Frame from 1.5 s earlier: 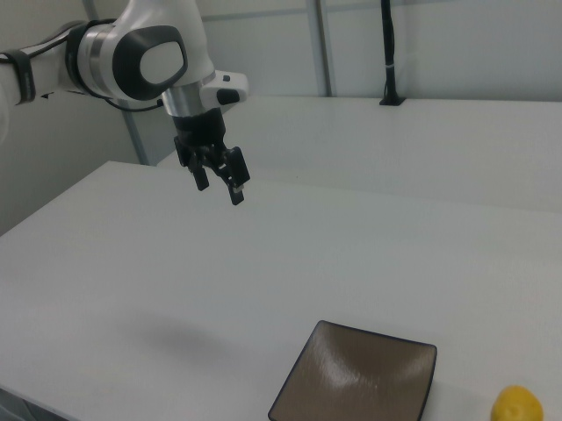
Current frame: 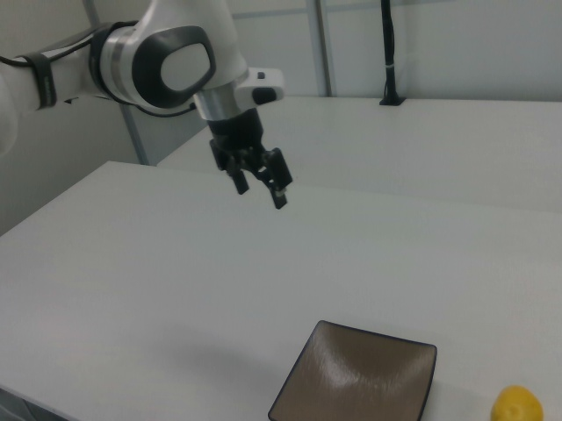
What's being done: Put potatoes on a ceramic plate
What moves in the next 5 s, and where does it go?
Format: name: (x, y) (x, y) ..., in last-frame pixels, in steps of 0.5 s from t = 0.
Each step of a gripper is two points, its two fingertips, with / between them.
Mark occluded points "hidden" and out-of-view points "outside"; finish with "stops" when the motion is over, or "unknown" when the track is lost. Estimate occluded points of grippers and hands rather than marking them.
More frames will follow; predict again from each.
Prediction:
yellow potato: (517, 410) (517, 410) (517, 410) (517, 410) (517, 410) (517, 409) (516, 409) (516, 408) (512, 400) (501, 379) (475, 364)
gripper: (281, 206)/(247, 193) (362, 226)/(318, 219) (440, 266)/(382, 267) (499, 322)/(436, 330) (535, 391)/(470, 399) (559, 419)/outside (554, 417)/outside outside (554, 405)/(507, 413) (556, 375)/(508, 384) (509, 378)/(462, 380)

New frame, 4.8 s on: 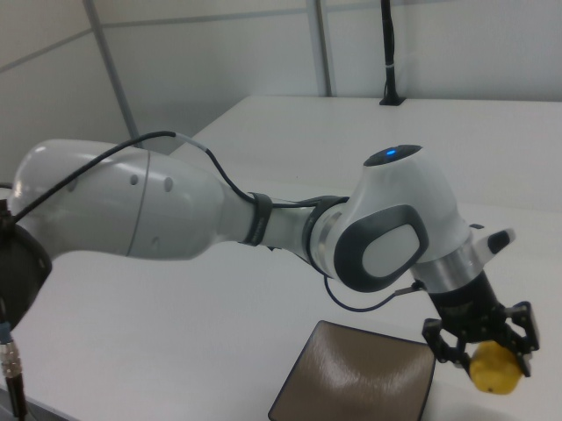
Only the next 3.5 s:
yellow potato: (495, 367) (449, 359) (403, 353) (375, 372) (354, 387) stops
gripper: (529, 373)/(482, 378) (477, 378)/(432, 377) (430, 360)/(391, 354) (434, 358)/(382, 351) (403, 328)/(354, 313) (331, 282)/(290, 264) (272, 236)/(236, 218) (223, 212)/(189, 198)

